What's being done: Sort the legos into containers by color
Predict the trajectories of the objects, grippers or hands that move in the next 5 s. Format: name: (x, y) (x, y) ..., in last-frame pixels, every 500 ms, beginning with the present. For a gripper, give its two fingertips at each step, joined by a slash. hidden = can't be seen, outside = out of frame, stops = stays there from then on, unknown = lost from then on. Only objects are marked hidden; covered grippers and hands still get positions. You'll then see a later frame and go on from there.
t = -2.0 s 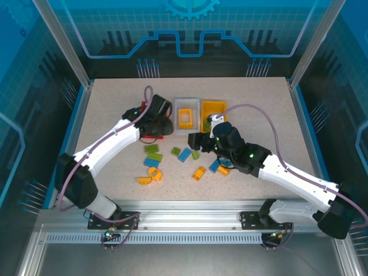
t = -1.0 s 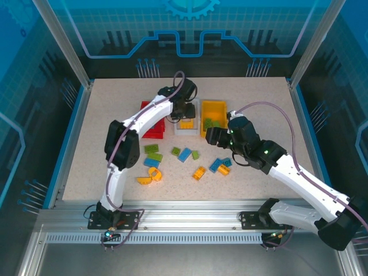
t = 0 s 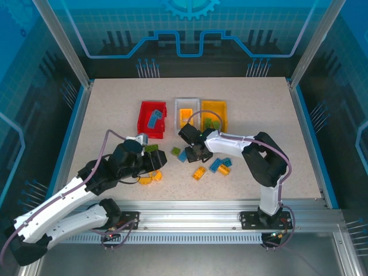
long blue brick: hidden hidden (151, 163) (151, 163) hidden hidden (151, 164) (152, 164) hidden (151, 116) (152, 110)
robot's left gripper: (156, 160)/(166, 157) (165, 158)/(175, 154) (185, 141)/(195, 139) (181, 147)/(192, 146) (145, 166)/(160, 162) (137, 168)/(158, 168) (144, 162)/(159, 163) (146, 164)/(160, 164) (146, 154)/(158, 153) (146, 116)/(158, 114) (145, 109)/(157, 107)
robot's right gripper: (192, 157)/(200, 155) (197, 148)/(202, 147) (213, 116)/(218, 116) (211, 114)/(220, 114) (191, 140)/(204, 136) (183, 156)/(197, 151) (182, 158)/(196, 154) (182, 158)/(196, 154) (183, 155)/(197, 151) (170, 125)/(183, 122) (170, 125)/(182, 122)

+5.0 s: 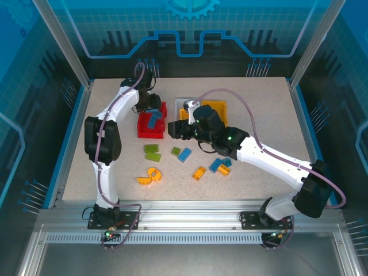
long blue brick: (152, 110) (152, 113) (154, 122) stops
narrow orange brick: (224, 170) (224, 170) (224, 170) (224, 170) hidden (224, 170) hidden hidden hidden hidden (186, 118)
robot's left gripper: (145, 109)/(157, 107) (144, 113)/(158, 110) (143, 107)/(157, 103) (152, 143)/(166, 141) (174, 179)/(187, 179) (178, 178)/(190, 177) (178, 177)/(191, 177) (170, 162)/(183, 161) (160, 136)/(173, 132) (160, 141)/(172, 137) (146, 154)/(159, 150)
robot's right gripper: (169, 125)/(182, 122) (169, 125)/(182, 122) (171, 128)/(184, 125) (186, 151)/(199, 148) (219, 174)/(235, 175) (219, 174)/(232, 172) (220, 170)/(228, 168) (210, 156)/(217, 155) (185, 114)/(191, 114) (181, 112)/(191, 112) (176, 125)/(186, 123)

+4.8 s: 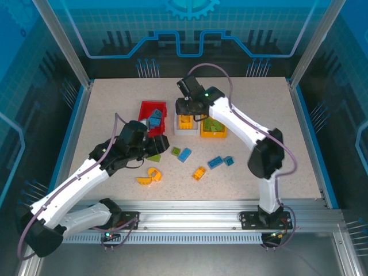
long blue brick: (215, 163) hidden hidden (215, 163) hidden hidden hidden (152, 114) (151, 113) stops
robot's left gripper: (154, 147)/(166, 142) (139, 162)/(153, 157) (148, 170)/(160, 166) (194, 159)/(207, 163) (210, 156)/(222, 166) (211, 161)/(215, 165) (160, 117)/(166, 117) (150, 114)/(156, 113) (145, 113)/(157, 111) (143, 130)/(155, 127) (135, 163)/(144, 158)
robot's right gripper: (180, 109)/(190, 109) (176, 157)/(185, 151) (186, 159)/(199, 152) (234, 151)/(245, 153) (250, 151)/(264, 154) (249, 152)/(262, 154) (196, 155)/(208, 151) (181, 147)/(192, 143) (181, 147)/(193, 144) (170, 157)/(183, 150) (169, 155)/(179, 146)

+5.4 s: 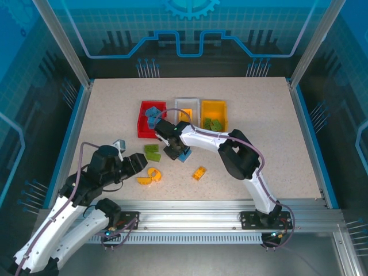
curved orange brick: (144, 181) (144, 181) (144, 181) (144, 181) (144, 181) hidden (144, 181) (144, 180) (143, 180) (139, 158) hidden
robot's left gripper: (137, 164)/(146, 159) (153, 156)/(162, 151) (187, 137)/(198, 137) (188, 140)/(199, 140) (171, 154)/(184, 155) (139, 179)/(155, 176) (134, 186)/(143, 174) (142, 185)/(145, 173) (142, 182)/(143, 179) (149, 139)/(151, 136) (190, 111)/(193, 111)
robot's right gripper: (173, 155)/(179, 149) (187, 134)/(193, 131) (211, 114)/(217, 114) (208, 112)/(217, 113) (208, 103)/(218, 104) (187, 166)/(196, 160) (173, 177)/(181, 168) (171, 178)/(179, 169) (172, 176)/(180, 167) (198, 128)/(209, 126) (204, 124)/(216, 124)

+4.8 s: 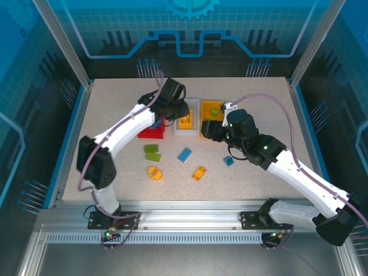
curved orange brick: hidden (187, 116) (188, 117) (190, 119) (192, 121) stops
long green brick: (153, 157) (153, 157) (153, 157) hidden hidden hidden hidden hidden hidden hidden (215, 118)
robot's left gripper: (181, 113)/(185, 111) (190, 111)/(194, 111) (189, 113)/(196, 112) (183, 115)/(191, 113) (139, 146)/(150, 140) (123, 168)/(133, 161) (124, 169)/(134, 163) (125, 169)/(135, 162) (147, 160)/(157, 154) (188, 152)/(200, 151) (191, 153)/(204, 154)
robot's right gripper: (204, 123)/(216, 124) (200, 125)/(211, 125) (198, 126)/(209, 126) (199, 129)/(211, 128) (157, 162)/(169, 153) (148, 163)/(159, 152) (150, 162)/(158, 153) (152, 160)/(156, 155) (180, 139)/(185, 136) (208, 118)/(215, 117) (207, 118)/(217, 117)

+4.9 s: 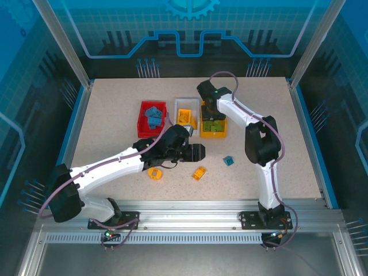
small teal brick: (228, 161) (228, 161) (228, 161) (228, 161) hidden hidden (152, 126) stops
robot's left gripper: (190, 152)/(203, 152) (203, 160)/(217, 161) (218, 165)/(232, 162) (222, 164)/(235, 160) (220, 162)/(225, 160) (166, 130)/(172, 127) (145, 125)/(151, 123) (143, 125)/(154, 123) (133, 122)/(146, 117) (124, 162)/(136, 155) (115, 177)/(127, 169)
robot's right gripper: (208, 118)/(218, 117) (224, 111)/(236, 112) (247, 128)/(264, 130) (250, 138)/(266, 140) (252, 139)/(268, 141) (199, 152)/(211, 146) (174, 149)/(187, 142) (174, 148)/(188, 142) (167, 153)/(180, 144) (161, 169)/(173, 155) (153, 181)/(162, 167)

